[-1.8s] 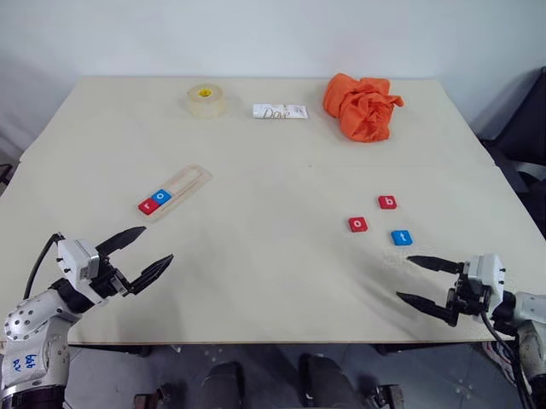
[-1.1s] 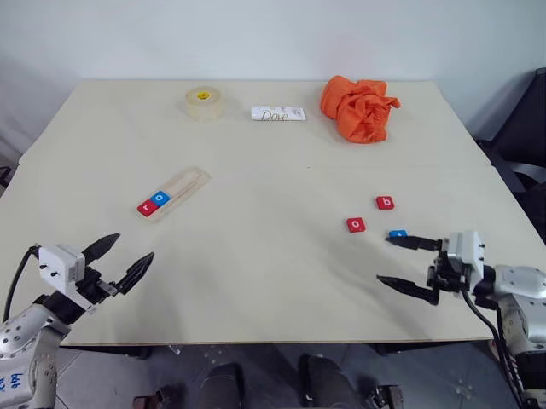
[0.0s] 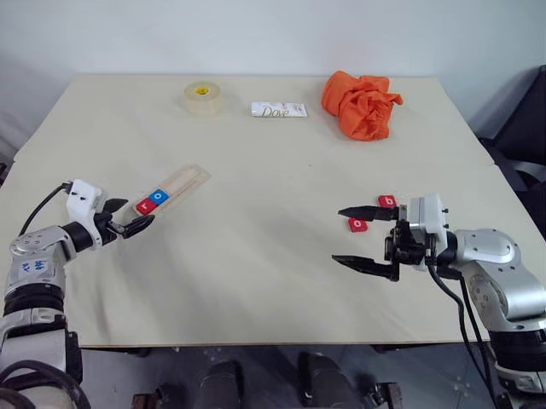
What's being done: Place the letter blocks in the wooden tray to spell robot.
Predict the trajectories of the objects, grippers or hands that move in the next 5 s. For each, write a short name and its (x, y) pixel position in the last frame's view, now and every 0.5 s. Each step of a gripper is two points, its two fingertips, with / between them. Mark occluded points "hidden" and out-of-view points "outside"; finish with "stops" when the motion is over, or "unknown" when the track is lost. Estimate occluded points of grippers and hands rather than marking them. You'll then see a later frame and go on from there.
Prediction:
wooden tray: (171, 193) (183, 199) (194, 205) (245, 232) (294, 259) (307, 271) stops
red letter r block: (146, 206) (157, 212) (168, 217) (214, 238) (258, 259) (271, 267) stops
blue letter o block: (159, 197) (170, 202) (182, 207) (231, 232) (277, 257) (290, 267) stops
left gripper: (129, 200)/(155, 216) (144, 205)/(167, 223) (160, 209)/(179, 230) (210, 228)/(221, 256) (258, 247)/(261, 281) (264, 250)/(267, 286) (246, 241)/(252, 279) (228, 232)/(236, 272) (225, 242)/(228, 284) (227, 243)/(229, 285) (231, 246)/(234, 290)
right gripper: (338, 212)/(331, 256) (343, 213)/(336, 257) (348, 214)/(341, 258) (358, 222)/(354, 266) (370, 231)/(367, 274) (381, 232)/(373, 271) (396, 229)/(379, 260) (412, 227)/(385, 250) (426, 225)/(391, 239) (424, 212)/(388, 222) (409, 198)/(377, 206)

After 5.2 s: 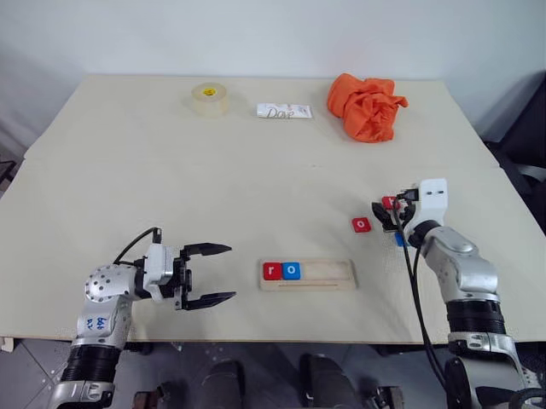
red letter b block: (391, 203) (386, 199) (390, 203) (378, 256) (376, 264) (376, 264) (376, 264) (368, 257) (342, 239) (315, 264) (307, 269)
left gripper: (232, 249)/(236, 293) (234, 246)/(238, 291) (229, 247)/(231, 291) (225, 243)/(227, 286) (232, 249)/(233, 293) (235, 250)/(235, 294) (231, 254)/(231, 300) (225, 256)/(228, 302) (224, 255)/(225, 300) (218, 255)/(220, 299) (216, 257)/(221, 302)
right gripper: (401, 195)/(372, 203) (395, 194)/(376, 200) (398, 202)/(381, 207) (387, 256)/(369, 259) (390, 261)/(363, 263) (393, 238)/(365, 266) (380, 243)/(375, 275) (367, 248)/(367, 267) (343, 229)/(340, 250) (313, 254)/(313, 274) (305, 259)/(306, 279)

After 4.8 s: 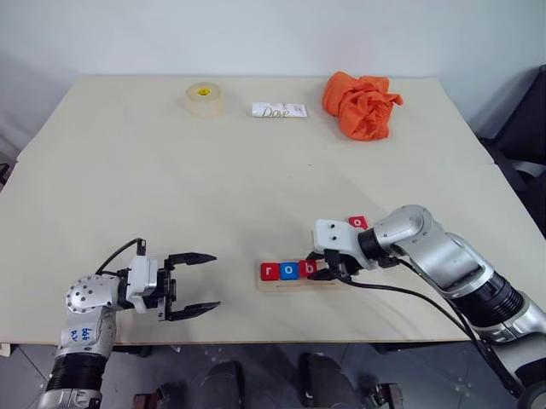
left gripper: (217, 258)/(221, 302) (216, 256)/(222, 301) (218, 253)/(223, 297) (217, 248)/(223, 290) (218, 245)/(223, 288) (217, 247)/(222, 290) (218, 247)/(223, 291) stops
right gripper: (306, 258)/(307, 278) (303, 260)/(305, 282) (307, 236)/(306, 271) (377, 238)/(362, 268) (419, 244)/(395, 268) (434, 255)/(410, 275) (414, 239)/(392, 265) (379, 215)/(352, 234) (359, 204)/(330, 216) (361, 211)/(333, 221) (361, 216)/(338, 224)

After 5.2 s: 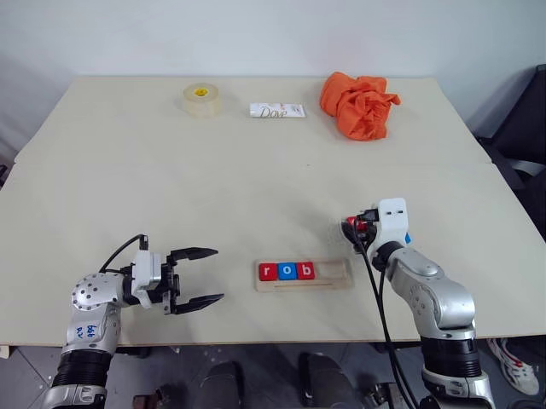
red letter o block: (357, 223) (354, 216) (373, 262) (370, 262) (369, 262) (368, 261) (356, 260) (328, 264) (324, 273) stops
right gripper: (362, 218)/(343, 223) (363, 214)/(345, 218) (382, 258)/(363, 262) (385, 247)/(356, 259) (380, 244)/(358, 271) (370, 250)/(361, 277) (357, 252)/(354, 270) (327, 254)/(327, 274) (323, 263)/(325, 283) (322, 259)/(323, 278) (325, 237)/(326, 275)

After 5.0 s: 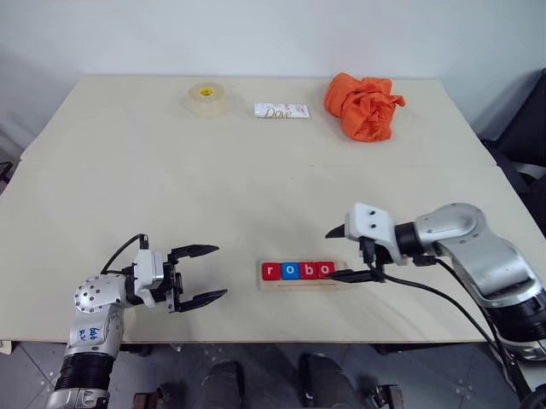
blue letter t block: hidden (407, 239) (404, 238) (400, 235) (395, 234) (385, 256) (376, 268) (376, 268) (378, 269) (363, 263) (347, 265)
left gripper: (219, 248)/(228, 290) (226, 239)/(231, 281) (228, 239)/(231, 280) (225, 245)/(229, 287) (225, 242)/(229, 284) (227, 243)/(230, 285) (228, 241)/(230, 283) (229, 249)/(232, 291) (223, 256)/(229, 300) (222, 252)/(229, 295) (221, 249)/(229, 291)
right gripper: (325, 237)/(326, 275) (425, 245)/(399, 268) (433, 246)/(402, 259) (421, 228)/(388, 233) (407, 230)/(384, 233) (394, 253)/(374, 256) (385, 256)/(350, 266) (380, 255)/(370, 291) (372, 256)/(373, 292) (361, 252)/(361, 278) (347, 255)/(347, 275)

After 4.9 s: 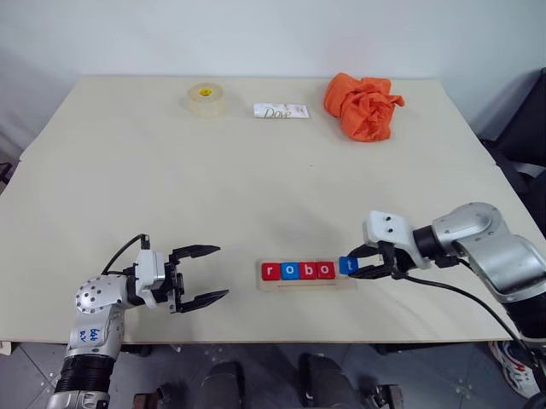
blue letter t block: (348, 265) (345, 266) (339, 269) (335, 262) (334, 261) (334, 261) (334, 261) (335, 261) (336, 260) (336, 261) (335, 268)
right gripper: (348, 255)/(348, 275) (343, 257)/(345, 276) (337, 259)/(339, 278) (333, 252)/(337, 286) (336, 253)/(338, 280) (339, 258)/(340, 271) (339, 261)/(339, 265) (341, 268)/(342, 272) (338, 254)/(339, 258) (331, 238)/(332, 241) (330, 249)/(331, 252)

